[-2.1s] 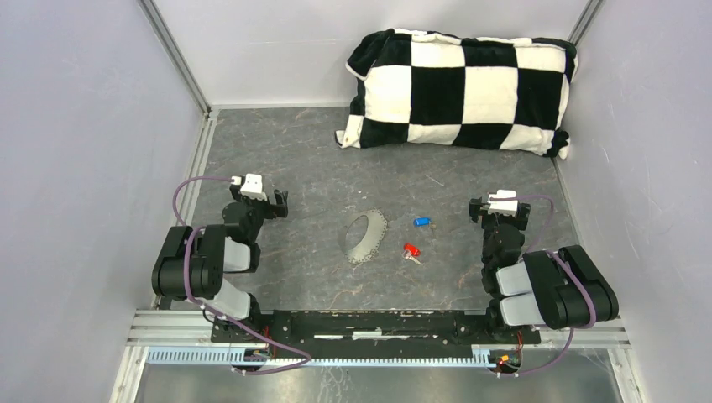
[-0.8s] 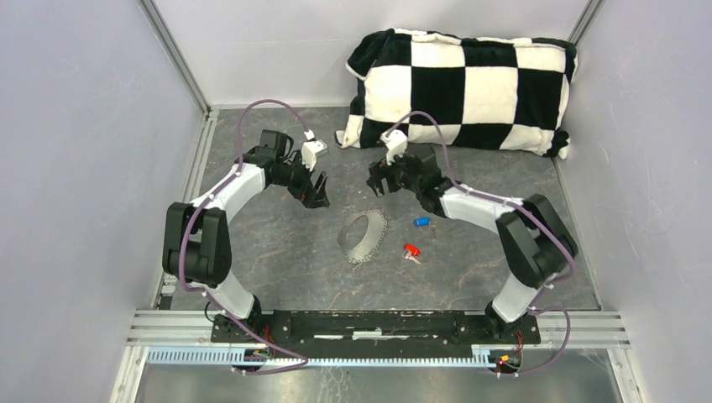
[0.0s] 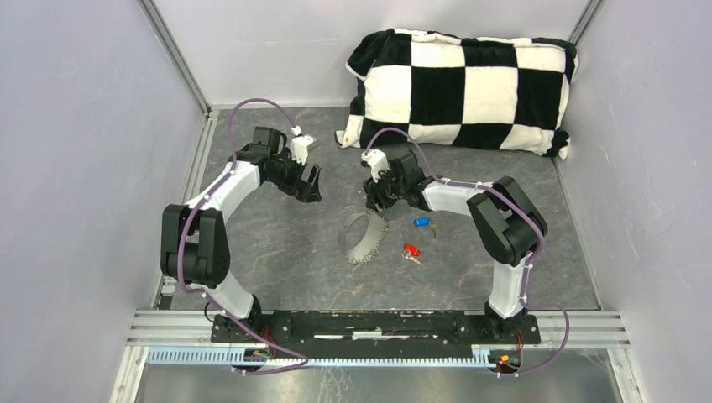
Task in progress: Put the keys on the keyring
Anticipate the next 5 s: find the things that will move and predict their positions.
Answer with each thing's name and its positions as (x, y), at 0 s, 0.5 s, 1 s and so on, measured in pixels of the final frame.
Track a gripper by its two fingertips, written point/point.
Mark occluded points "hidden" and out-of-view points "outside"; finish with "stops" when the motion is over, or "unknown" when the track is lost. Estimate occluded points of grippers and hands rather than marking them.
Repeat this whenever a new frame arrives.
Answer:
large metal keyring plate: (365, 236) (364, 237) (363, 237) (363, 238) (361, 240) (358, 243) (355, 244) (346, 244) (347, 240) (349, 245) (352, 247)
robot's left gripper: (300, 187)/(319, 198) (298, 188)/(317, 199) (298, 191)/(316, 201) (305, 195)/(323, 206) (304, 194)/(323, 206) (306, 194)/(324, 206) (317, 202)/(332, 216) (323, 201)/(328, 215) (336, 224)/(337, 239) (336, 232)/(336, 242) (335, 226)/(335, 248)
robot's right gripper: (368, 205)/(376, 196) (371, 208)/(373, 205) (373, 205)/(373, 205) (376, 208)/(388, 196) (379, 210)/(384, 206) (376, 213)/(376, 213) (375, 216)/(375, 216) (358, 223)/(358, 223) (347, 222)/(347, 222) (340, 234)/(340, 234) (344, 234)/(344, 234)

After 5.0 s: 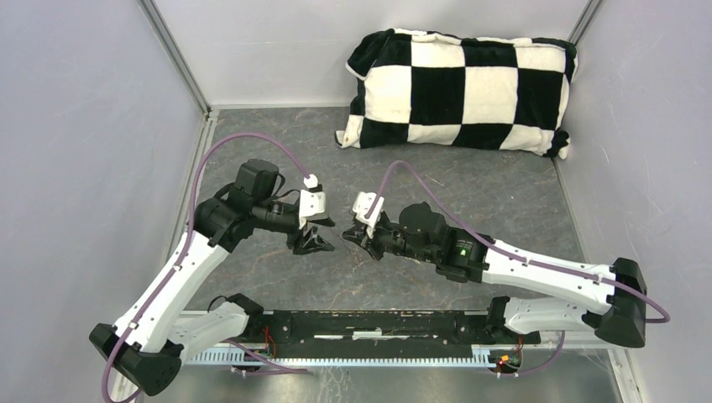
large metal keyring plate: (352, 247) (346, 252) (346, 254) (347, 256) (342, 251) (337, 246) (333, 242) hidden (338, 233) stops
robot's left gripper: (335, 226)/(335, 247) (334, 240)/(335, 250) (341, 242)/(341, 254) (339, 246)/(338, 259) (331, 233)/(331, 257) (332, 226)/(339, 255) (333, 209)/(346, 235) (332, 212)/(339, 223) (332, 219)/(332, 219) (327, 218)/(327, 218) (326, 221)/(326, 221)
robot's right gripper: (344, 234)/(344, 234) (349, 233)/(349, 233) (343, 240)/(343, 240) (342, 245)/(342, 245) (345, 232)/(345, 232) (350, 208)/(350, 208) (337, 196)/(337, 196) (334, 201)/(334, 201) (341, 207)/(341, 207) (344, 211)/(344, 211) (343, 215)/(343, 215)

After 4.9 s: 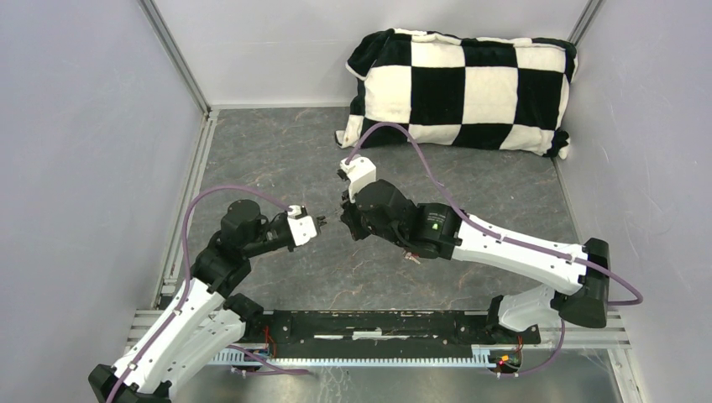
large metal keyring plate: (340, 234) (353, 257) (362, 278) (360, 291) (360, 290) (360, 289) (359, 285) (352, 271) (347, 263) stops
robot's left gripper: (326, 220)/(326, 220) (325, 216)/(330, 240) (329, 235)/(329, 257) (323, 255)/(318, 282) (322, 255)/(318, 281) (323, 254)/(318, 279) (322, 254)/(318, 278) (332, 232)/(331, 255) (334, 238)/(333, 247) (340, 240)/(339, 253) (342, 237)/(341, 248)
robot's right gripper: (344, 215)/(344, 215) (352, 217)/(352, 217) (348, 222)/(348, 222) (379, 281)/(391, 265) (374, 264)/(386, 249) (375, 261)/(379, 257) (373, 253)/(373, 253) (356, 242)/(356, 242) (350, 238)/(350, 238) (344, 235)/(344, 235) (343, 240)/(343, 240)

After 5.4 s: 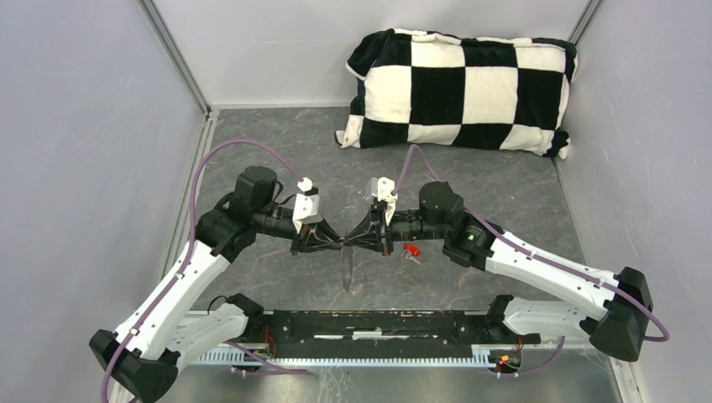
robot's left gripper: (342, 242)/(342, 246) (342, 245)/(342, 245) (337, 243)/(337, 243) (329, 251)/(329, 251) (334, 249)/(334, 249) (342, 241)/(342, 241) (342, 244)/(342, 244) (342, 247)/(342, 247) (340, 238)/(339, 253) (335, 238)/(334, 251) (337, 248)/(337, 248)
robot's right gripper: (343, 241)/(343, 241) (342, 243)/(342, 243) (345, 252)/(346, 238) (353, 255)/(354, 235) (353, 256)/(354, 237) (348, 252)/(348, 235) (344, 245)/(344, 235) (342, 245)/(342, 245) (338, 241)/(338, 241) (344, 247)/(344, 247) (342, 248)/(342, 248)

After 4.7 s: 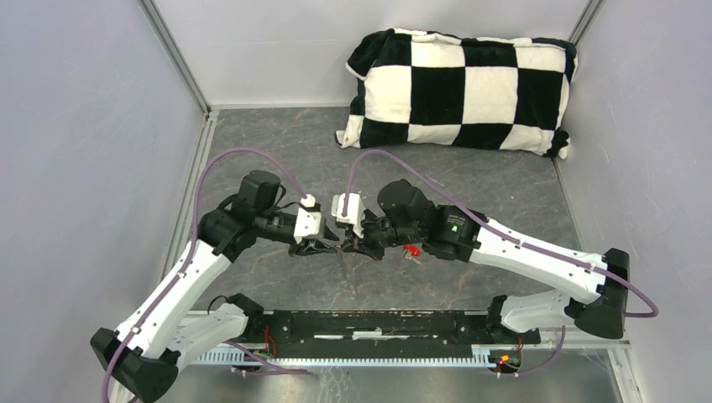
large metal keyring plate: (345, 267) (351, 265) (355, 269) (356, 277) (354, 278) (352, 273) (357, 266) (353, 266) (353, 261) (355, 260) (354, 267)
robot's left gripper: (339, 241)/(337, 250) (337, 248)/(337, 248) (341, 246)/(341, 246) (342, 252)/(342, 252) (344, 250)/(344, 250) (344, 244)/(344, 244) (346, 239)/(346, 239) (345, 240)/(345, 240) (343, 238)/(342, 249) stops
robot's right gripper: (343, 249)/(343, 249) (341, 248)/(341, 248) (357, 254)/(359, 240) (357, 248)/(358, 236) (350, 254)/(350, 241) (349, 251)/(350, 238) (353, 247)/(354, 232) (348, 244)/(349, 237) (347, 235)/(347, 235) (347, 239)/(347, 239) (344, 243)/(344, 243)

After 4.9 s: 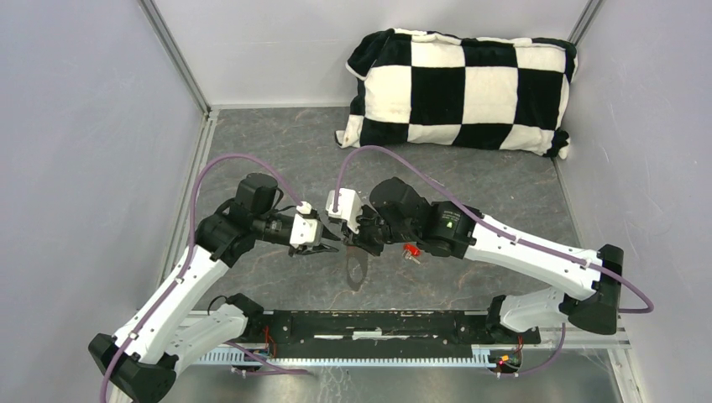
large metal keyring plate: (356, 266) (348, 268) (346, 271) (340, 274) (348, 275) (336, 285) stops
robot's left gripper: (340, 241)/(339, 249) (340, 246)/(339, 251) (340, 248)/(340, 248) (337, 255)/(337, 255) (337, 262)/(337, 262) (338, 264)/(338, 264) (341, 265)/(341, 265) (338, 272)/(338, 272) stops
robot's right gripper: (345, 242)/(345, 242) (341, 246)/(341, 246) (340, 247)/(340, 247) (354, 241)/(358, 227) (366, 242)/(371, 227) (382, 220)/(402, 204) (406, 229)/(428, 219) (409, 240)/(425, 233) (423, 226)/(433, 223) (427, 218)/(433, 216) (430, 219)/(432, 219)

